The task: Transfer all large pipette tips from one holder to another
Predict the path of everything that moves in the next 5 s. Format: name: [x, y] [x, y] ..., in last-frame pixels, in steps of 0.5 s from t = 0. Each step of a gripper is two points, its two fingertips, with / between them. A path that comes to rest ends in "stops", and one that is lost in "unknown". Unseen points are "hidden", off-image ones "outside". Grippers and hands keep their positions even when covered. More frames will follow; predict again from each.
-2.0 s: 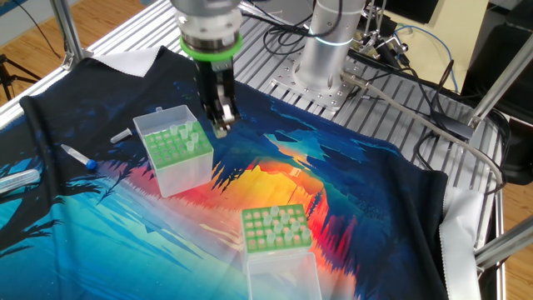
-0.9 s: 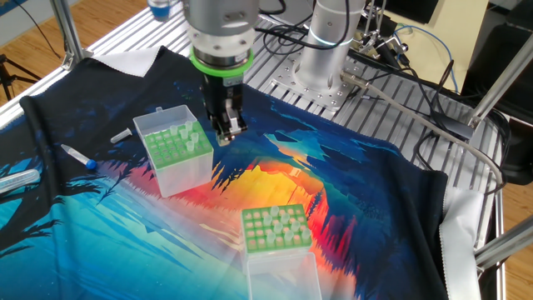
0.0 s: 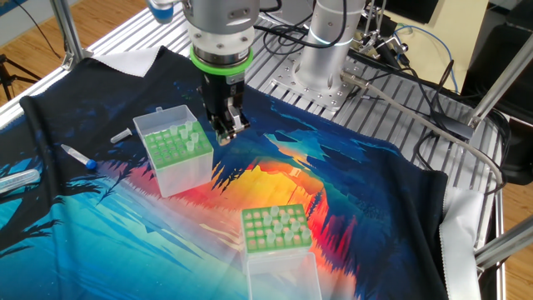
gripper: [222, 140]/[222, 140] [222, 140]/[222, 140] [229, 157]/[225, 150] [238, 177]/[235, 169] [247, 191]/[244, 183] [254, 200]/[251, 192] [260, 209]/[258, 200] [260, 206]/[258, 202] stops

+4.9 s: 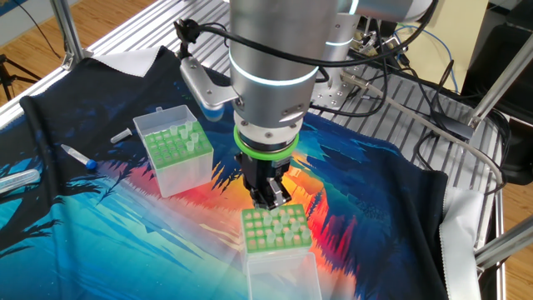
gripper: [259, 204]/[259, 204] [266, 220]/[262, 213] [270, 238]/[265, 228] [273, 242]/[267, 233] [273, 242]/[267, 233] [273, 242]/[268, 233] [275, 239]/[269, 231] [275, 241]/[270, 233] [275, 238]/[272, 234] [275, 232]/[272, 227] [276, 219]/[272, 215]

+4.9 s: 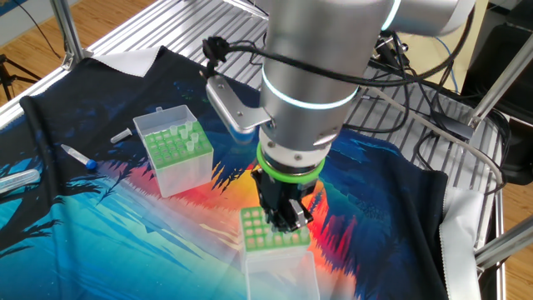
large clear pipette tip: [273, 233] [272, 223] [271, 213] [265, 203] [248, 197] [223, 199] [208, 201] [204, 202] stops
gripper: [276, 226]/[273, 222] [276, 214]/[273, 210] [279, 201]/[276, 197] [275, 188]/[271, 183] [258, 179]/[254, 174] [225, 175]/[221, 171] [205, 179]/[201, 175] [202, 181]/[198, 177] stops

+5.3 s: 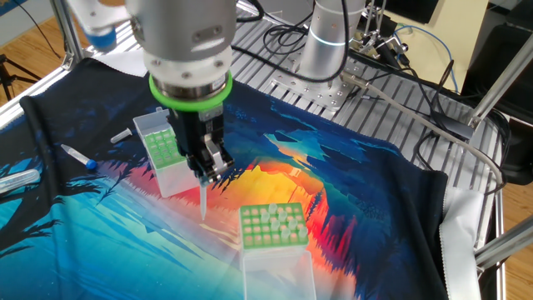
large clear pipette tip: [203, 198] [194, 172] [182, 141] [176, 118] [178, 104] [179, 112] [179, 114] stops
gripper: [202, 176]/[199, 172] [188, 143]/[185, 139] [177, 110]/[173, 107] [171, 88]/[168, 86] [176, 87]/[172, 84] [179, 93]/[175, 90] [177, 95]/[174, 93] stops

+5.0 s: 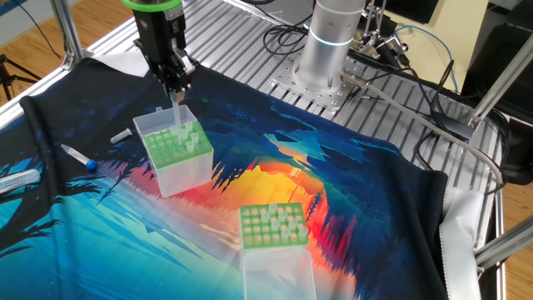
large clear pipette tip: [177, 117] [177, 121] [177, 123] [178, 125] [180, 142] stops
gripper: [174, 96]/[171, 93] [176, 100]/[172, 97] [175, 104]/[172, 101] [176, 105]/[172, 102] [180, 108]/[169, 99] [190, 109]/[187, 107] [221, 123]/[221, 123] [242, 143]/[242, 143] [249, 159]/[249, 159] stops

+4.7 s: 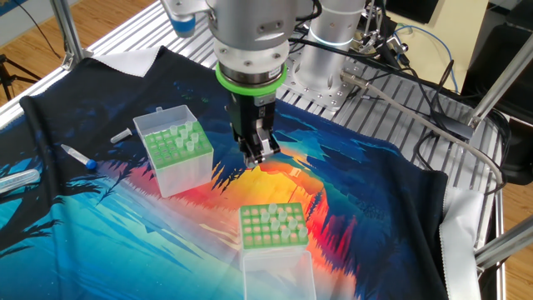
gripper: [250, 162]/[250, 162] [250, 161]/[250, 161] [250, 162]/[250, 162] [250, 163]/[250, 163] [254, 177]/[254, 177] [260, 198]/[255, 189] [262, 208]/[257, 199] [261, 216]/[257, 206] [263, 224]/[256, 206] stops

